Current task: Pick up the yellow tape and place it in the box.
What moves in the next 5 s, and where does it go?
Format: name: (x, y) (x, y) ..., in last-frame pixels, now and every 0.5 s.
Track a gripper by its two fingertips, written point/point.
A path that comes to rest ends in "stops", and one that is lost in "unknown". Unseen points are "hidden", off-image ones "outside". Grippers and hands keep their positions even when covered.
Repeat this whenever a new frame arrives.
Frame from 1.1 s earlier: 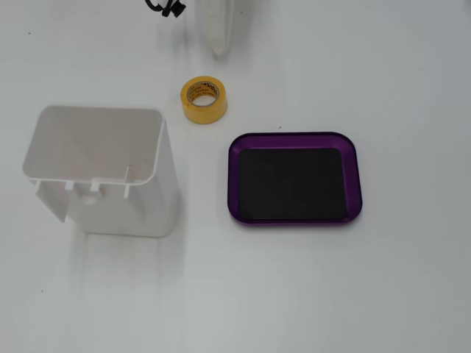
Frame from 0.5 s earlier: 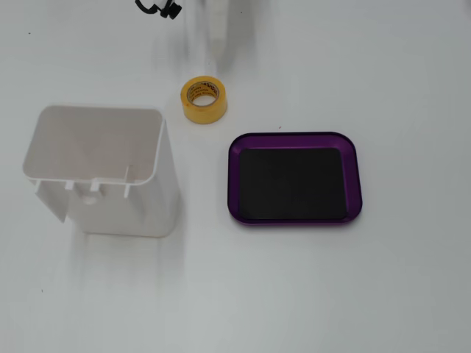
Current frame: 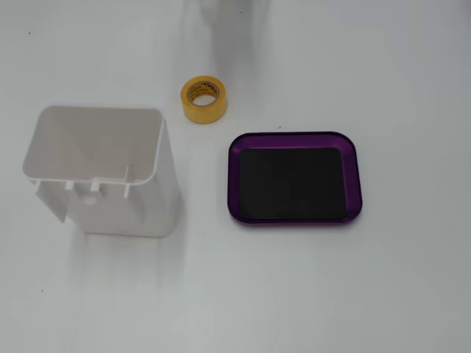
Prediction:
yellow tape roll: (204, 99) (204, 99) (208, 98) (212, 96) (255, 55) (293, 100) (299, 163) (297, 178) stops
white robot gripper: (210, 22)/(212, 26) (209, 83)/(212, 60) (212, 90)/(213, 66) (215, 97)/(215, 71) (253, 54)/(253, 49) (291, 98)/(289, 94) (300, 146)/(297, 138) outside outside (202, 58)/(213, 51) (206, 58)/(216, 51)

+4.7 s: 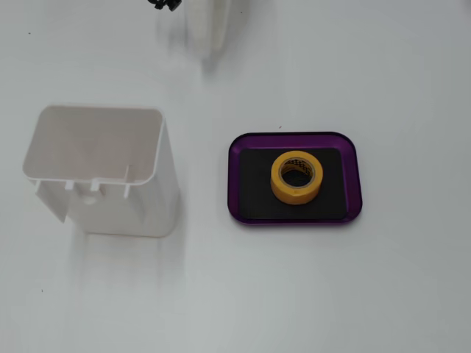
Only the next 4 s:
white robot gripper: (202, 58)/(213, 51) (208, 57)/(217, 51) (214, 56)/(221, 51) (220, 55)/(224, 51) stops

